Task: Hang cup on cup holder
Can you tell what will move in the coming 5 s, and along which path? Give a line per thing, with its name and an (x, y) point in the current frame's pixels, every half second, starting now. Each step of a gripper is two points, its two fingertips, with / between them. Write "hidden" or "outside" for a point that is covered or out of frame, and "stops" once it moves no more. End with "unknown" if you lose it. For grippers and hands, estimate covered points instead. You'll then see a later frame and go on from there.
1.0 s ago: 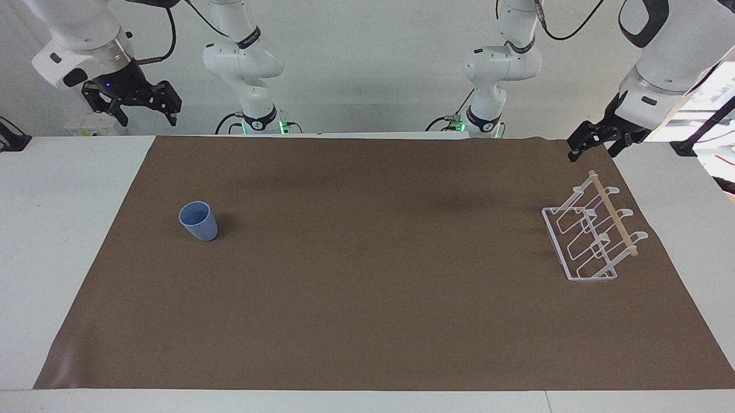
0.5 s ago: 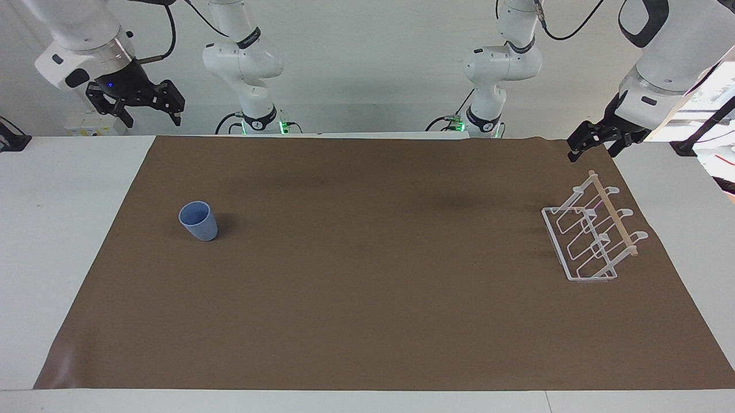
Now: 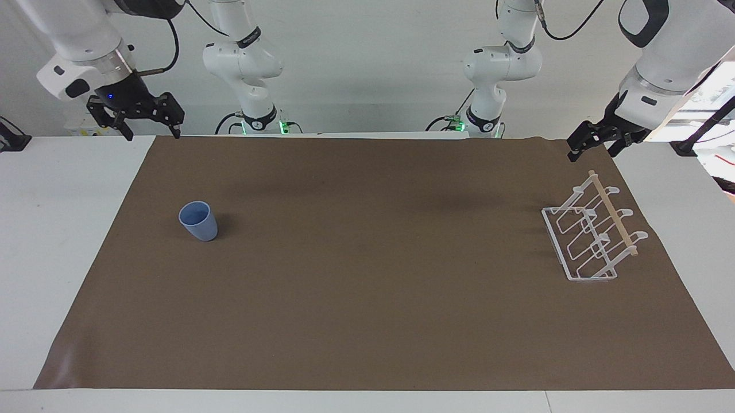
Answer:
blue plastic cup: (199, 220) (199, 220) (199, 220) (200, 221) (224, 213) (295, 194) (363, 176) (407, 164) (426, 158) stops
robot's left gripper: (573, 158)/(611, 153) (573, 158)/(611, 153) (573, 158)/(611, 153) (573, 158)/(611, 153) (565, 154)/(602, 150) (548, 159)/(573, 149) (518, 171)/(519, 146) (465, 165)/(459, 135) (436, 174)/(433, 143) (435, 182)/(432, 153) (434, 181)/(432, 158)
robot's right gripper: (132, 141)/(176, 139) (154, 202)/(191, 197) (166, 221)/(197, 215) (184, 226)/(196, 224) (203, 219)/(204, 218) (283, 207)/(284, 207) (357, 181)/(358, 180) (400, 168)/(401, 168) (423, 163)/(424, 162) stops

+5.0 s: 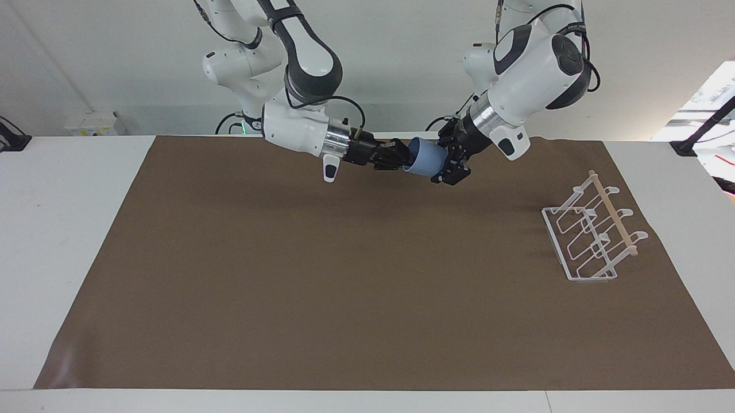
blue plastic cup: (430, 159) (433, 162) (468, 174) (542, 190) (600, 208) (613, 224) (611, 228) (599, 242) (591, 249) stops
robot's left gripper: (434, 181)/(432, 158) (440, 185)/(437, 162) (482, 195)/(482, 173) (562, 205)/(564, 180) (610, 225)/(611, 197) (628, 242)/(625, 214) (627, 242)/(624, 214) (627, 262)/(630, 229) (632, 259)/(635, 223) (634, 232)/(643, 195) (600, 224)/(619, 194)
robot's right gripper: (421, 164)/(422, 164) (399, 180)/(408, 172) (314, 200)/(332, 185) (200, 211)/(230, 203) (135, 170)/(177, 167) (105, 128)/(152, 129) (133, 131)/(179, 129) (135, 131)/(180, 129) (138, 132)/(183, 129) (144, 133)/(188, 129) (145, 133)/(189, 129)

